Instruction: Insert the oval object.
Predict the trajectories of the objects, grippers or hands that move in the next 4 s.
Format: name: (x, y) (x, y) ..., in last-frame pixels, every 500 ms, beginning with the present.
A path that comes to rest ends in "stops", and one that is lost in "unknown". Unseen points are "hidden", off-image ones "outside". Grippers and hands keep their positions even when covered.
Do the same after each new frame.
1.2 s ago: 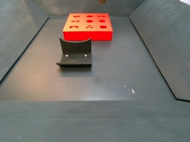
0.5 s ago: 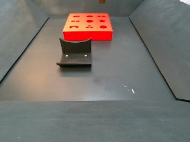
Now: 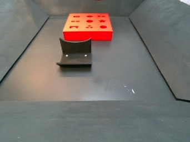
brown oval peg: (98, 0) (94, 1) (90, 2) (88, 3) (88, 5) (89, 7) (89, 8) stops

